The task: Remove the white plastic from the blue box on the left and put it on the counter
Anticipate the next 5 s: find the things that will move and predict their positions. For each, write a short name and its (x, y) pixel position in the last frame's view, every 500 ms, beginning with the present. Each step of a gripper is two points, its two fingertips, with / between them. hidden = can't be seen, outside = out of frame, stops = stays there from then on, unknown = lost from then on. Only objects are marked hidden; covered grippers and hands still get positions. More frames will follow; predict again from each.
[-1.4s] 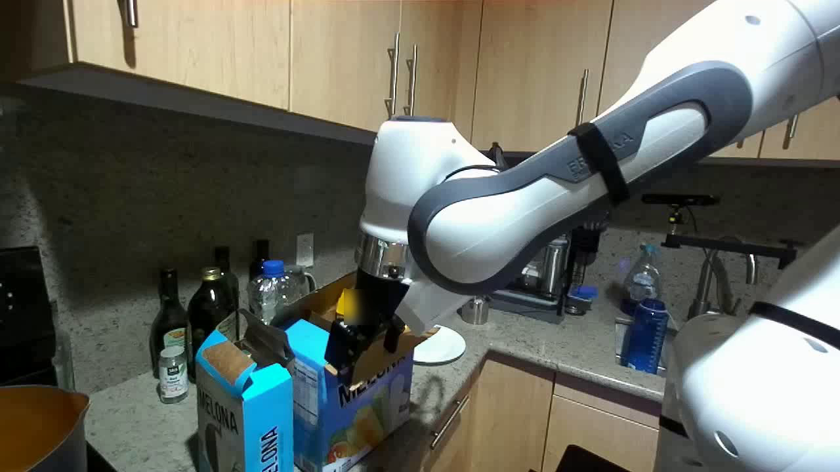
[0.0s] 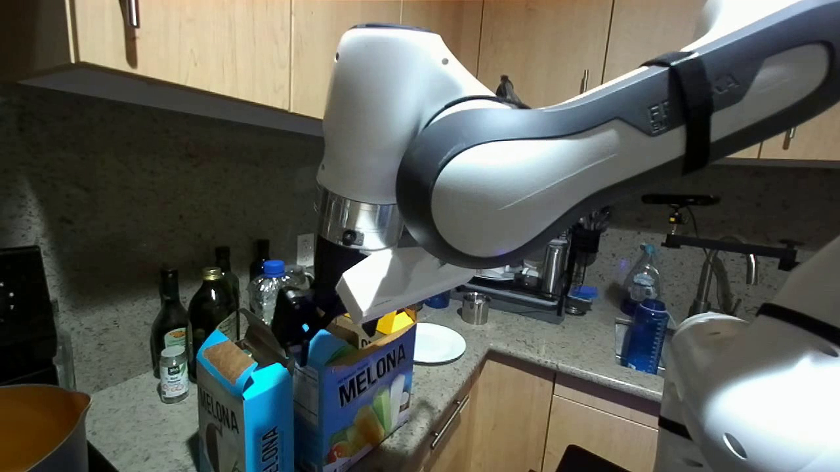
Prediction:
gripper: (363, 331)/(301, 358) (363, 331)/(300, 356) (357, 335)/(287, 343) (353, 335)/(282, 341) (334, 345)/(259, 341) (296, 343)/(223, 331) (290, 359)/(213, 349) (273, 397)/(200, 369) (280, 405)/(226, 371) (281, 401)/(228, 367) (285, 367)/(243, 334)

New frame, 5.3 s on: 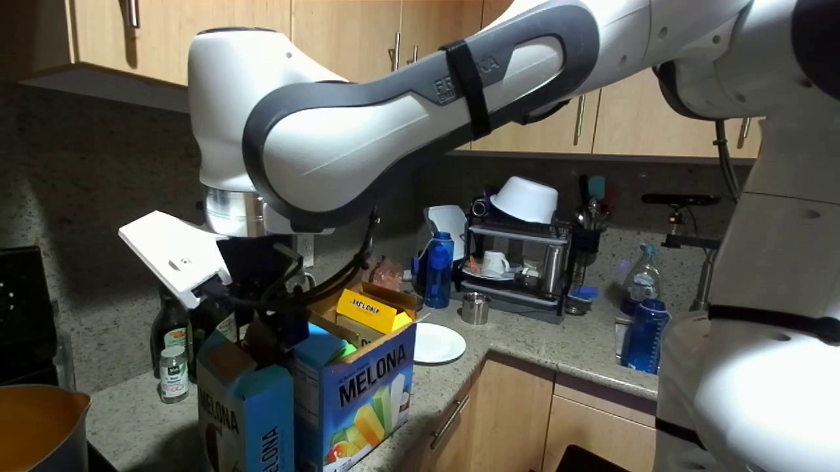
gripper: (282, 358)/(244, 324) (275, 361)/(239, 328) (275, 374)/(240, 341) (278, 373)/(249, 341) (280, 368)/(251, 337) (268, 377)/(240, 349) (253, 374)/(227, 347) (252, 391)/(226, 364) (252, 392)/(236, 375) (251, 384)/(249, 382) (245, 374)/(243, 372)

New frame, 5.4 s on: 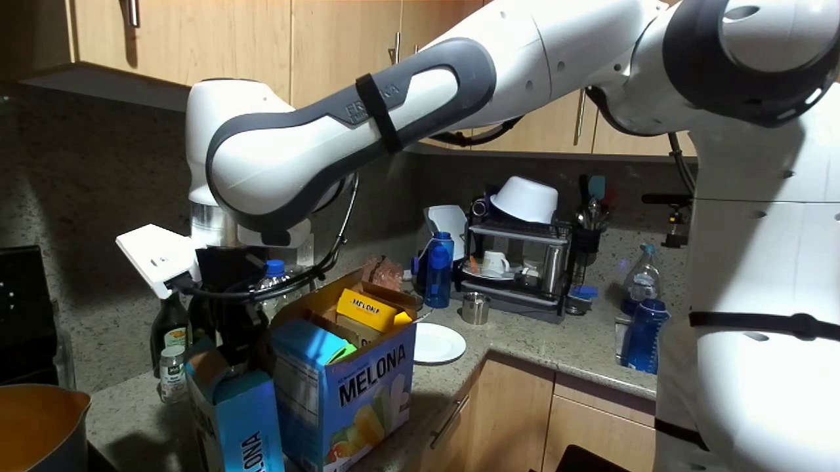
white plastic Melona wrapper: (243, 410) (244, 392) (248, 370) (248, 344) (247, 315) (236, 286) (218, 282) (199, 289) (187, 305) (192, 342) (197, 379)
small light blue Melona box: (236, 421) (239, 421) (245, 421) (247, 421) stops
gripper: (236, 360)/(234, 358) (237, 346)/(235, 343) (243, 322)/(241, 320) (238, 286)/(236, 284) (238, 252)/(236, 250) (234, 226)/(232, 223) (211, 196)/(208, 193) (188, 199)/(185, 196) (174, 233)/(171, 229) (170, 267)/(167, 264) (186, 314)/(183, 312)

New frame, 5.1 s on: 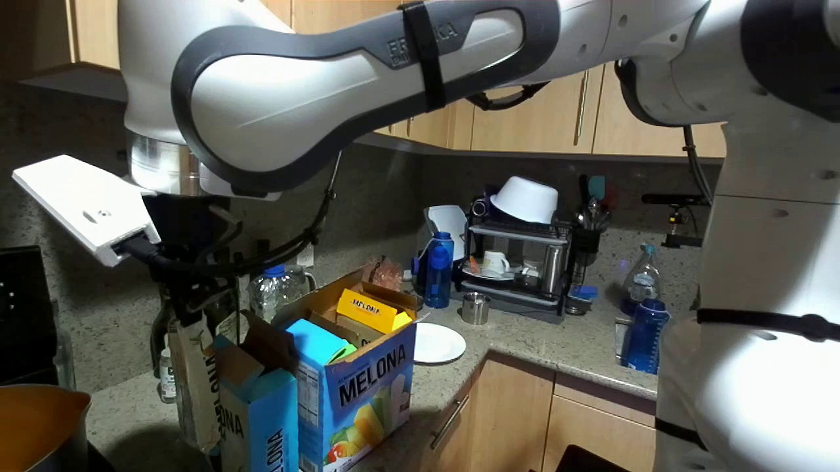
white plastic Melona wrapper: (198, 384) (207, 406) (215, 429) (216, 429) (211, 434) (203, 443) (201, 441) (200, 440) (202, 444) (190, 433) (182, 431)
gripper: (188, 319)/(185, 317) (206, 344)/(204, 342) (236, 368)/(234, 365) (238, 368)/(236, 366) (229, 377)/(226, 375) (227, 384)/(224, 382) (214, 381)/(211, 380) (196, 375)/(193, 373) (199, 386)/(197, 385) (186, 372)/(183, 370) (177, 371)/(174, 370)

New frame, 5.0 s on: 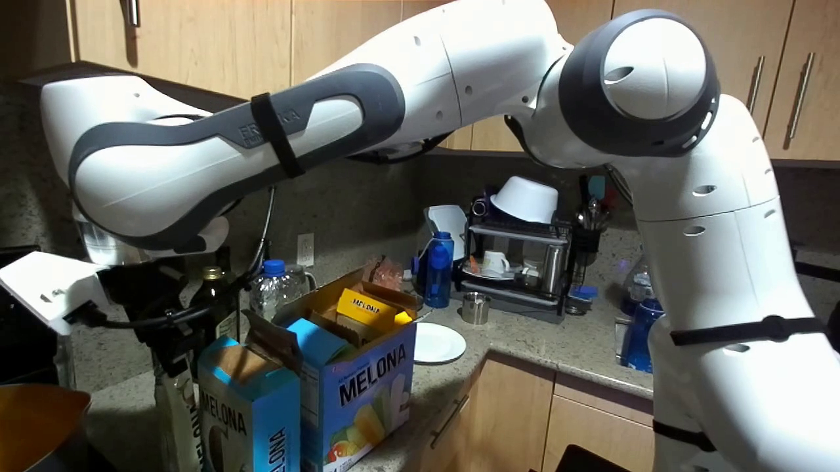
white plastic Melona wrapper: (182, 431) (177, 445) (168, 458) (179, 465) hidden hidden hidden hidden hidden hidden hidden
gripper: (177, 371)/(174, 370) (169, 388)/(167, 387) (161, 405)/(158, 403) (171, 426)/(169, 423) (208, 462)/(205, 460) outside outside outside/(213, 448) (242, 439)/(202, 390) stops

